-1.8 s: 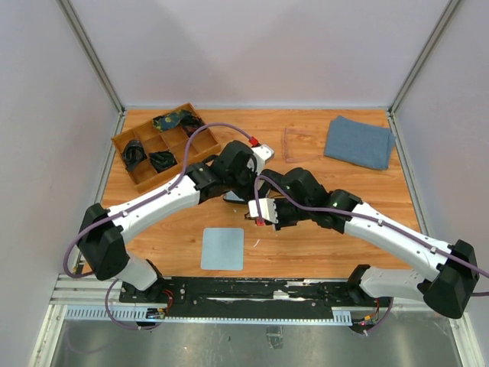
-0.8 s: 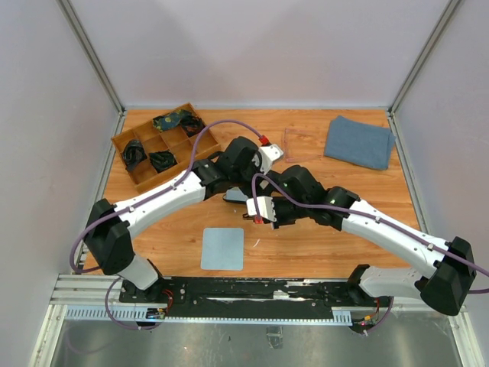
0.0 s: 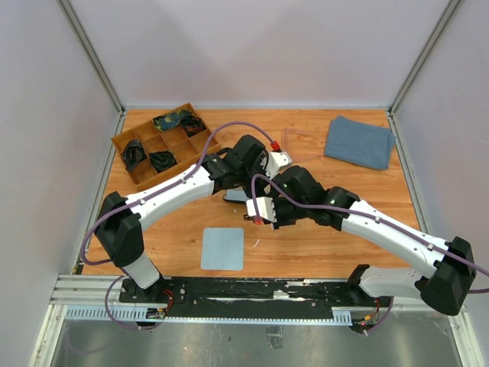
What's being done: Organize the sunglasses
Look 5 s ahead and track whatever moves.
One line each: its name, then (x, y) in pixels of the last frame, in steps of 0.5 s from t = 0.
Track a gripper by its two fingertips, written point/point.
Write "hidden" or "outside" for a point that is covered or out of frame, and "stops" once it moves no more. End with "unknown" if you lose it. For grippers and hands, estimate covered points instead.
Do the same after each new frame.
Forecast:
black sunglasses: (260, 214) (261, 205) (267, 192) (270, 183) (271, 181) (271, 182) (271, 185) stops
robot's left gripper: (261, 185)/(273, 206) (227, 161)/(250, 173) (207, 193)/(231, 201) (207, 198)/(231, 206) (205, 200)/(229, 208) (205, 194)/(229, 201) (204, 187)/(227, 193) (203, 183)/(227, 189) (197, 177)/(222, 181) (216, 189)/(235, 188) (224, 191)/(240, 188)
robot's right gripper: (267, 217)/(267, 216) (269, 210)/(269, 209) (276, 194)/(277, 193) (274, 188)/(275, 187) (276, 187)/(277, 186) (276, 188)/(276, 187) (273, 189)/(273, 188) (271, 187)/(272, 186) (272, 184)/(273, 183) (270, 181)/(271, 180) (269, 182)/(270, 182)

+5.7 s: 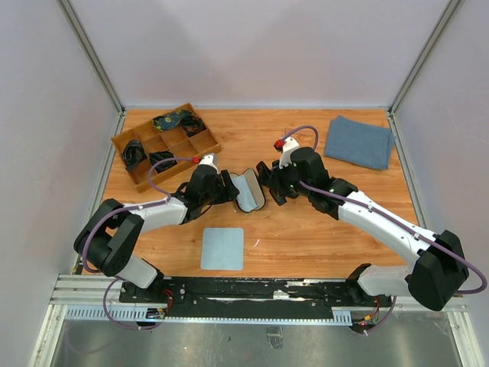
glasses case with light blue lining: (248, 190) (247, 190) (247, 190) (247, 190) (244, 191) (242, 192) (240, 194) (239, 196) (239, 197) stops
black sunglasses: (272, 188) (272, 189) (271, 189) (269, 188) (265, 189) (259, 191) (249, 191) (243, 190) (238, 188) (235, 190) (234, 192)
robot's left gripper: (225, 193)/(238, 191) (223, 192)/(234, 189) (223, 191)/(234, 189) (225, 191)/(234, 189) (226, 192)/(233, 191) (226, 195)/(231, 194) (226, 196)/(230, 195) (227, 197)/(229, 196) stops
robot's right gripper: (268, 182)/(269, 182) (268, 184)/(268, 183) (266, 185)/(267, 184) (264, 184)/(265, 183) (262, 186)/(262, 186) (256, 190)/(257, 190) (244, 190)/(245, 190) (239, 188)/(240, 187) (232, 184)/(233, 184) (231, 188)/(232, 188) (229, 190)/(230, 190)

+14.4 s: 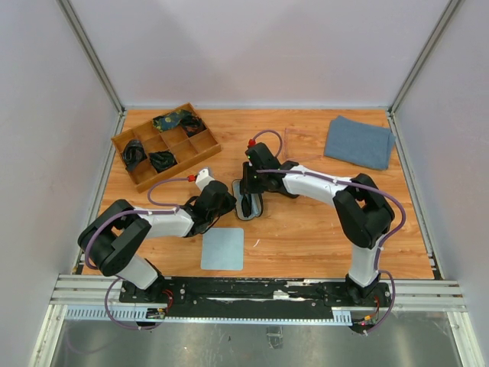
robot's right gripper: (242, 191)/(246, 191) (244, 192)/(246, 192) (245, 192)/(246, 192) (245, 192)/(247, 191) (245, 187)/(248, 187) (249, 196)/(252, 195) (245, 200)/(248, 200) (246, 205)/(249, 204) (248, 204)/(251, 203) (246, 198)/(250, 197) (246, 197)/(252, 195)

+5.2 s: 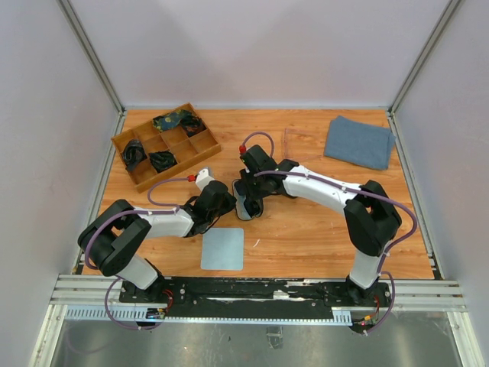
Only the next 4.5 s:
robot's left gripper: (233, 199)/(235, 198) (233, 199)/(235, 198) (233, 199)/(235, 198) (233, 199)/(235, 198) (234, 199)/(235, 199) (234, 200)/(236, 199) (232, 199)/(239, 195) (230, 199)/(243, 193) (233, 201)/(247, 199) (238, 202)/(249, 201)
robot's right gripper: (248, 198)/(254, 196) (251, 190)/(260, 187) (254, 191)/(264, 189) (252, 194)/(263, 192) stops

